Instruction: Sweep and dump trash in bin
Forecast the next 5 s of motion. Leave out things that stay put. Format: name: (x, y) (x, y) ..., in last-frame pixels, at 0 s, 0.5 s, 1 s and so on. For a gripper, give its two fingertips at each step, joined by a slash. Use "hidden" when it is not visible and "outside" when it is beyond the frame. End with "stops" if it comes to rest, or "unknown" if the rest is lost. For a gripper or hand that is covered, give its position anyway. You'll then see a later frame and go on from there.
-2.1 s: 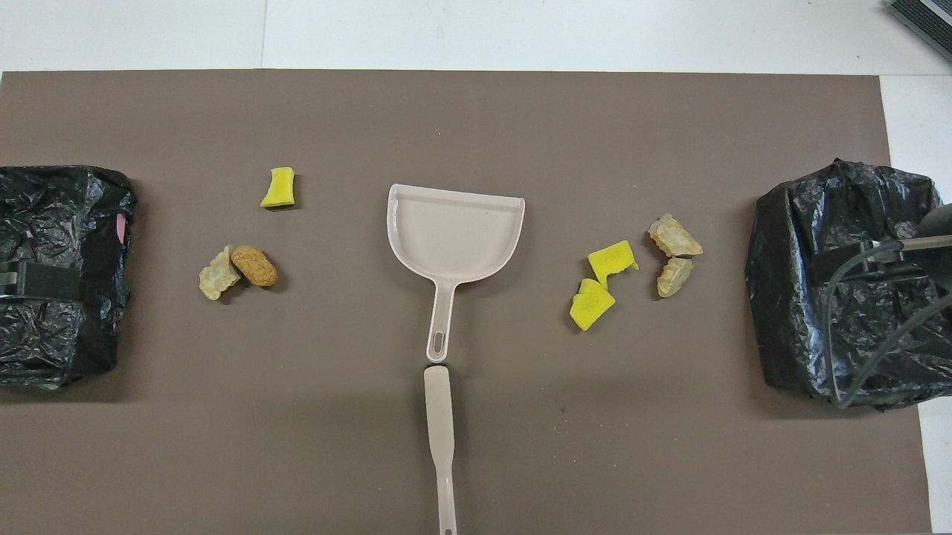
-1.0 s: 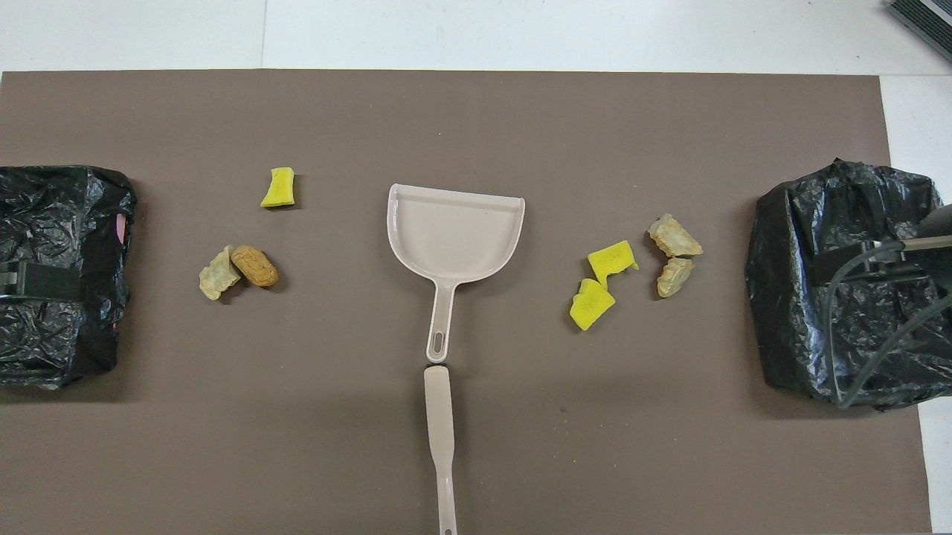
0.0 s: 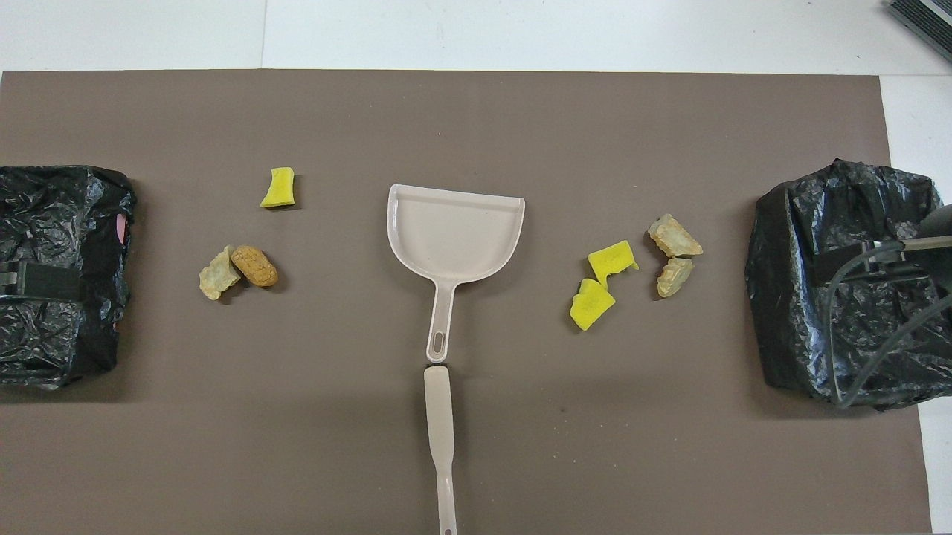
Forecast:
beige hand brush: (440, 446) (440, 446) (440, 446) (440, 446) (440, 446) (440, 446) (440, 446) (440, 446) (440, 446) (440, 446) (396, 443)
robot's left gripper: (74, 289)/outside (74, 289)/outside (74, 290)/outside (114, 277)/(23, 281) (266, 345)/(185, 341) (369, 411)/(296, 405) (433, 456)/(370, 449) (463, 475)/(406, 468) (464, 484)/(419, 479) (447, 481)/(431, 479) (392, 468)/(375, 465)
robot's right gripper: (898, 272)/(815, 276) (898, 272)/(815, 276) (898, 272)/(815, 276) (897, 273)/(814, 276) (894, 274)/(811, 278) (873, 281)/(792, 287) (824, 266)/(750, 279) (720, 257)/(654, 269) (632, 243)/(569, 245) (551, 244)/(492, 238) (528, 244)/(471, 236)

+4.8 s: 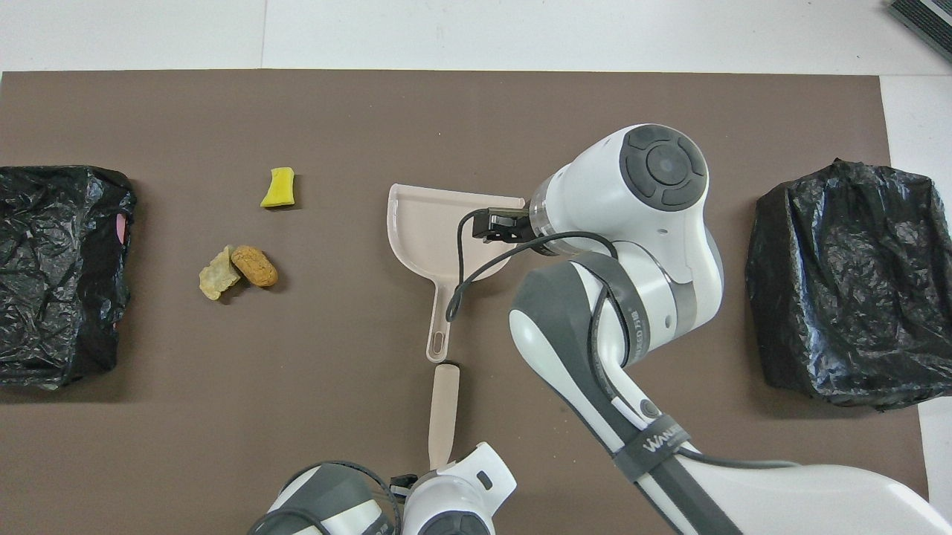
beige dustpan: (454, 247) (454, 247) (454, 247) (454, 247) (449, 248) (447, 247) (450, 246) (451, 245) (484, 217) (484, 246) (490, 266)
beige hand brush: (440, 446) (293, 435) (193, 363) (165, 312) (144, 283) (136, 277) (148, 288) (163, 300) (217, 309) (240, 287) (230, 228)
brown oval nugget: (254, 266) (254, 266) (254, 266) (254, 266) (254, 266) (254, 266) (254, 266) (254, 266) (283, 257) (313, 252) (317, 251)
pale food scrap: (219, 275) (219, 275) (219, 275) (219, 275) (219, 275) (219, 275) (219, 275) (219, 275) (250, 266) (283, 266) (287, 266)
robot's left gripper: (412, 468)/(396, 465) (301, 470)/(283, 466) (199, 401)/(180, 402) (157, 330)/(139, 331) (149, 311)/(129, 312) (138, 306)/(119, 307) (150, 320)/(131, 322) (183, 333)/(166, 335) (241, 336)/(224, 338) (252, 317)/(235, 317) (224, 243)/(206, 239)
robot's right gripper: (541, 238)/(484, 229) (493, 261)/(436, 256) (474, 284)/(417, 284) (479, 315)/(426, 318) (466, 327)/(434, 329) (462, 325)/(444, 326) (468, 319)/(444, 321) (474, 312)/(455, 312) (541, 285)/(522, 293) (562, 290)/(550, 306) (581, 282)/(576, 301)

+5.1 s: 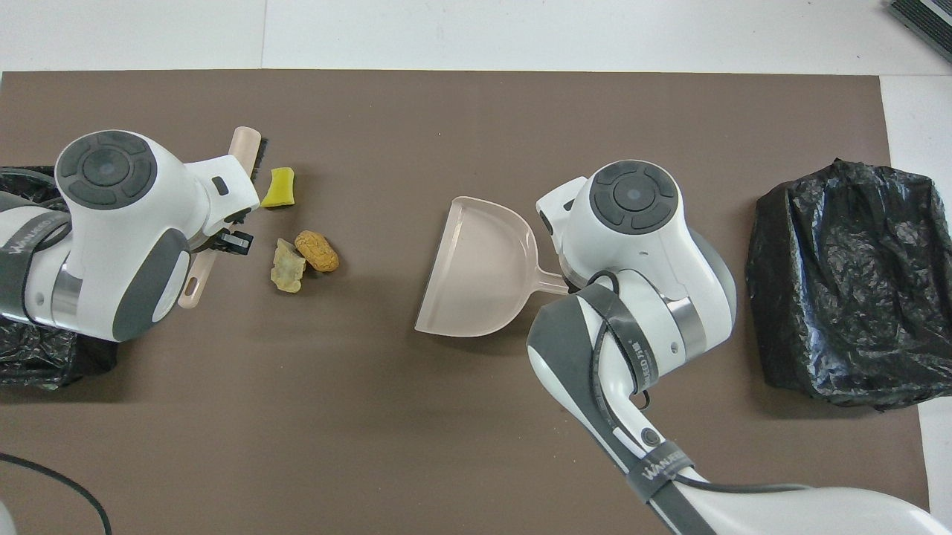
beige dustpan: (492, 270) (503, 273) (491, 276) (488, 278) (481, 280) (474, 281) (472, 282) (475, 282) (569, 272) (645, 260) (758, 264)
beige hand brush: (226, 211) (228, 202) (228, 254) (242, 275) (327, 311) (396, 337) (412, 337) (345, 317) (348, 415) (390, 434) (415, 432)
yellow sponge piece: (278, 187) (278, 187) (280, 202) (290, 216) (365, 242) (431, 263) (451, 267) (456, 267) (544, 255) (615, 242) (725, 247)
brown oval nugget: (317, 251) (317, 251) (317, 251) (317, 251) (390, 276) (456, 296) (479, 299) (486, 299) (584, 287) (660, 274) (770, 281)
pale food scrap: (287, 266) (287, 266) (287, 266) (287, 266) (362, 297) (429, 319) (448, 318) (443, 315) (544, 311) (620, 300) (726, 303)
robot's left gripper: (220, 239)/(203, 234) (216, 231)/(201, 224) (224, 278)/(208, 272) (271, 312)/(255, 309) (359, 344)/(344, 342) (426, 376)/(411, 375) (387, 340)/(371, 341) (325, 381)/(306, 383) (356, 442)/(338, 442) (405, 459)/(389, 459) (428, 455)/(405, 456)
robot's right gripper: (581, 278)/(577, 297) (589, 270)/(587, 289) (574, 270)/(572, 289) (569, 272)/(569, 291) (564, 272)/(564, 291) (555, 275)/(554, 293) (554, 274)/(554, 293) (589, 272)/(588, 292) (671, 248)/(674, 269) (775, 230)/(779, 252) (904, 243)/(908, 265)

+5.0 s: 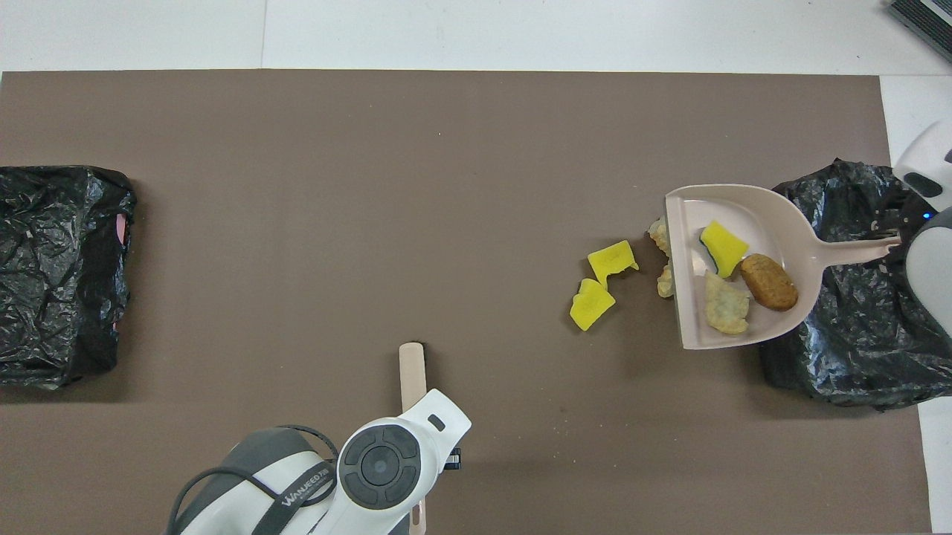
beige dustpan: (756, 265) (856, 269) (896, 286) (921, 297) (937, 297) (947, 295) (926, 279) (848, 224) (725, 189) (558, 185) (474, 194)
yellow sponge piece: (723, 247) (824, 250) (868, 267) (884, 271) (859, 258) (854, 242) (855, 238) hidden hidden (855, 238) (855, 238)
brown oval nugget: (768, 281) (869, 286) (918, 301) (922, 308) (861, 296) (848, 293) stops
pale food scrap: (724, 303) (819, 307) (861, 323) (879, 329) (839, 330) stops
robot's left gripper: (428, 455)/(406, 456) (433, 430)/(375, 437) (333, 358)/(269, 369) (240, 345)/(175, 353) (184, 317)/(113, 325) (148, 282)/(69, 289) (139, 278)/(58, 284) (126, 265)/(38, 269) (113, 263)/(23, 267) stops
robot's right gripper: (902, 243)/(906, 265) outside outside outside outside outside outside outside/(944, 308) (780, 272)/(757, 277) (591, 271)/(570, 275) (483, 273)/(463, 273)

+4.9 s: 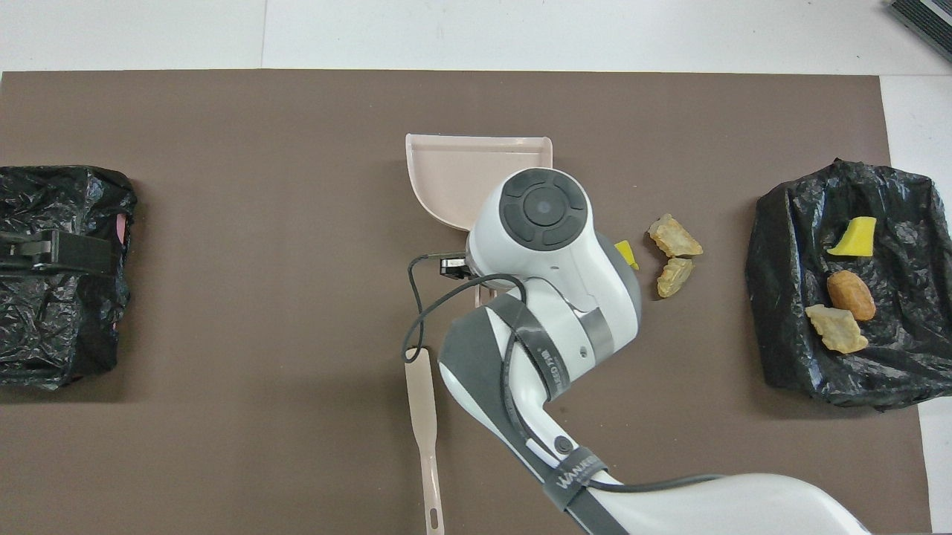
beige dustpan: (479, 195) (449, 187) stops
beige hand brush: (424, 431) (424, 431) (424, 431) (424, 431) (424, 431) (424, 431) (424, 431) (434, 431) (447, 428) (541, 392) (629, 346)
robot's left gripper: (106, 263)/(16, 270) (107, 265)/(17, 271) (107, 255)/(17, 261) (109, 235)/(19, 241) (142, 203)/(59, 208) (203, 185)/(126, 190) (251, 175)/(178, 181) (258, 164)/(187, 172) (314, 160)/(249, 170) (391, 190)/(333, 199) (408, 205)/(350, 213)
robot's right gripper: (495, 275)/(475, 275) (455, 264)/(437, 262) (474, 252)/(418, 247) (479, 315)/(417, 315) (460, 410)/(396, 411) (457, 468)/(398, 467) (458, 481)/(411, 479) (444, 480)/(425, 479) (455, 477)/(439, 475) (547, 449)/(529, 445) (638, 392)/(620, 390)

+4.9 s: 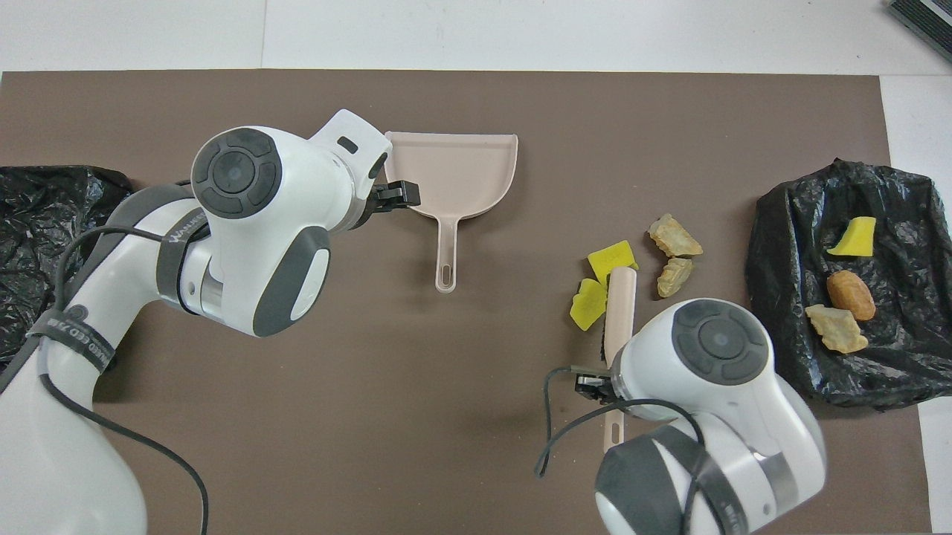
beige dustpan: (449, 190) (449, 190) (449, 190) (449, 190) (451, 191) (431, 190) (392, 184) (355, 206) (368, 256) (377, 294) (381, 308)
beige hand brush: (617, 352) (692, 309) (731, 287) (720, 289) (688, 297) (661, 304) (646, 309) (621, 321) (586, 337) (558, 347) (495, 362)
yellow sponge piece: (611, 260) (611, 260) (611, 260) (611, 260) (602, 264) (585, 271) (576, 276) (558, 284) (523, 290) (495, 296) (455, 289)
yellow sponge piece: (591, 305) (591, 305) (591, 305) (591, 305) (586, 310) (581, 320) (579, 325) (558, 334) (524, 349) (507, 359) (470, 379)
pale food scrap: (674, 236) (674, 236) (674, 236) (663, 236) (637, 241) (615, 245) (604, 249) (586, 257) (557, 265) (535, 267) (517, 267)
small pale food scrap: (674, 276) (674, 276) (674, 276) (664, 280) (646, 290) (626, 297) (611, 300) (589, 309) (556, 320) (528, 328) (468, 339)
robot's left gripper: (403, 199)/(345, 208) (417, 223)/(360, 230) (443, 228)/(387, 233) (465, 244)/(413, 246) (453, 256)/(436, 255) (423, 255)/(405, 251) (353, 245)/(336, 235) (263, 243)/(254, 224) (276, 278)/(272, 259) (294, 317)/(292, 299) (298, 332)/(295, 314)
robot's right gripper: (624, 400)/(606, 397) (719, 353)/(702, 354) (765, 320)/(748, 323) (752, 325)/(736, 330) (715, 336)/(699, 340) (685, 345)/(669, 348) (669, 351)/(654, 353) (641, 364)/(625, 365) (598, 382)/(582, 381) (567, 395)/(551, 394) (510, 407)/(494, 408)

